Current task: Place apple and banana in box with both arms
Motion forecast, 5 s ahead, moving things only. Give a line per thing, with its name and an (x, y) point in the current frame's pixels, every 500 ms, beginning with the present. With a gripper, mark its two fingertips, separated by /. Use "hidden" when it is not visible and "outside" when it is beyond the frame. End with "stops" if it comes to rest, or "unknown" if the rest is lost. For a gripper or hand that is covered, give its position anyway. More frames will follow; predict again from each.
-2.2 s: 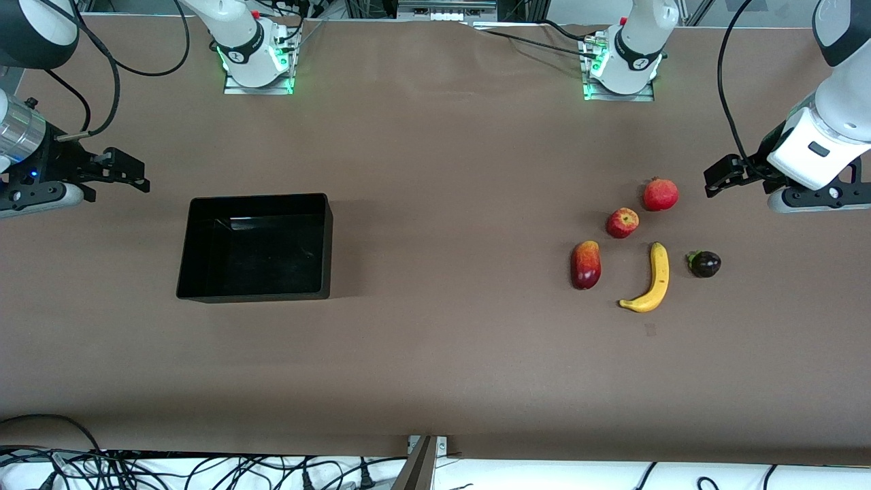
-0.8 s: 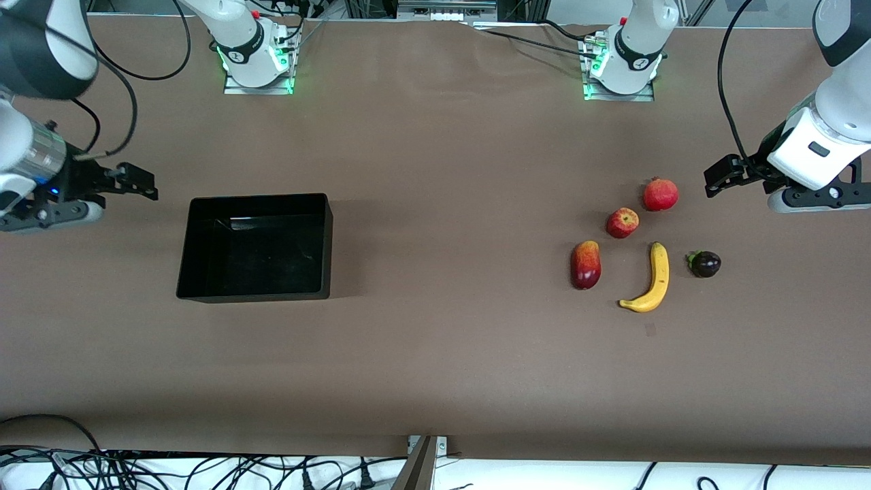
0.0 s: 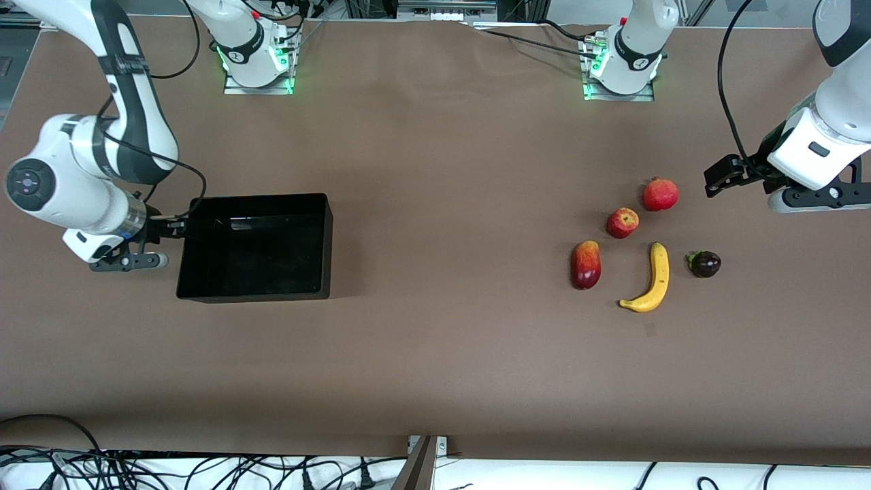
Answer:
black box: (256, 248) (256, 248) (255, 248) (286, 249) (354, 251) (422, 253) (471, 257) (493, 257) (502, 251) stops
robot's left gripper: (709, 193)/(762, 190) (709, 193)/(762, 190) (709, 193)/(762, 190) (709, 192)/(762, 189) (709, 191)/(762, 188) (709, 191)/(762, 188) (703, 180)/(756, 177) (655, 197)/(699, 198) (619, 221)/(657, 225) (607, 220)/(642, 225) (613, 222)/(640, 226)
robot's right gripper: (159, 240)/(198, 237) (174, 246)/(210, 245) (191, 244)/(208, 244) (198, 247)/(199, 247) (248, 257)/(250, 257) (358, 246)/(359, 246) (402, 247)/(403, 247) (427, 243)/(429, 244) (434, 240)/(436, 240) (435, 239)/(443, 239) (406, 246)/(441, 249)

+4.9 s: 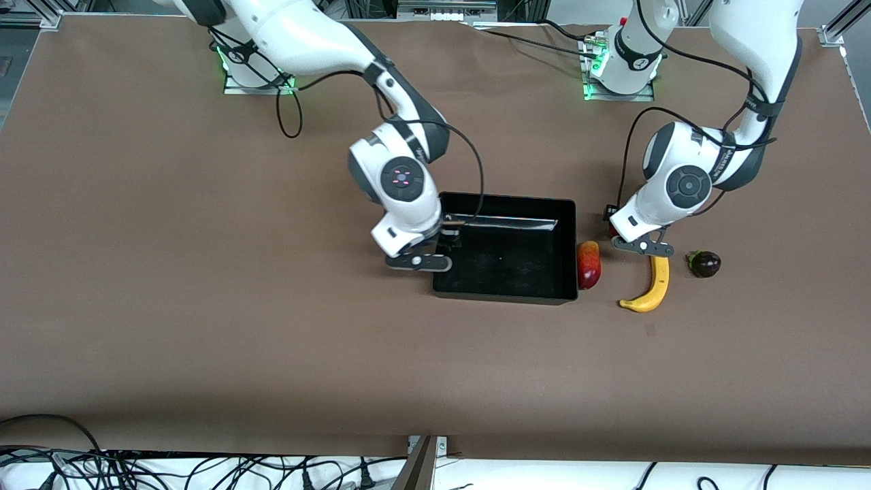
yellow banana: (651, 280) (651, 280) (651, 280) (651, 280) (651, 280) (651, 280) (651, 280) (648, 277) (608, 248) (492, 237) (490, 241)
robot's left gripper: (611, 222)/(637, 226) (596, 222)/(627, 228) (529, 220)/(557, 222) (522, 225)/(553, 227) (578, 240)/(620, 247) (646, 274)/(683, 293) (644, 283)/(668, 296) (653, 287)/(665, 294) (607, 250)/(623, 254) (489, 244)/(503, 246) (487, 246)/(500, 247)
robot's right gripper: (416, 244)/(447, 246) (292, 249)/(337, 248) (187, 207)/(236, 204) (135, 183)/(184, 178) (117, 180)/(169, 174) (105, 179)/(160, 174) stops

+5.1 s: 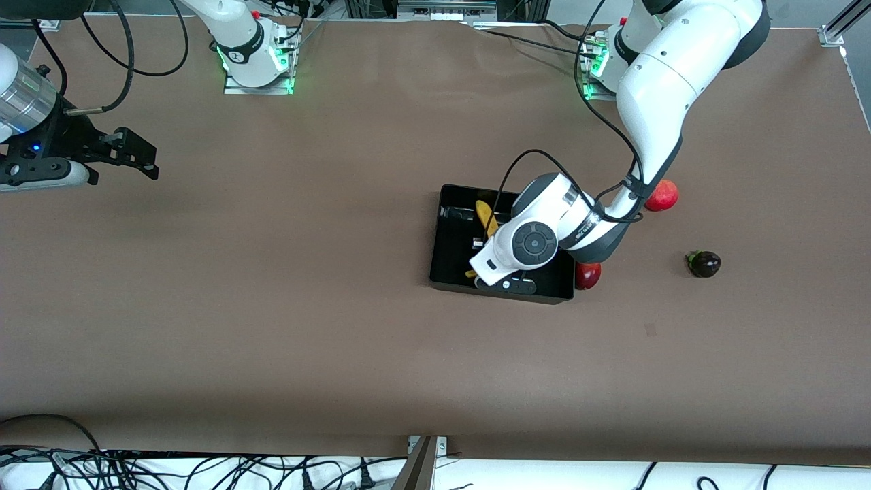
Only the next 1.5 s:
robot's left gripper: (487, 246)/(501, 248) (512, 250)/(552, 251) (644, 235)/(696, 239) (708, 198)/(761, 194)

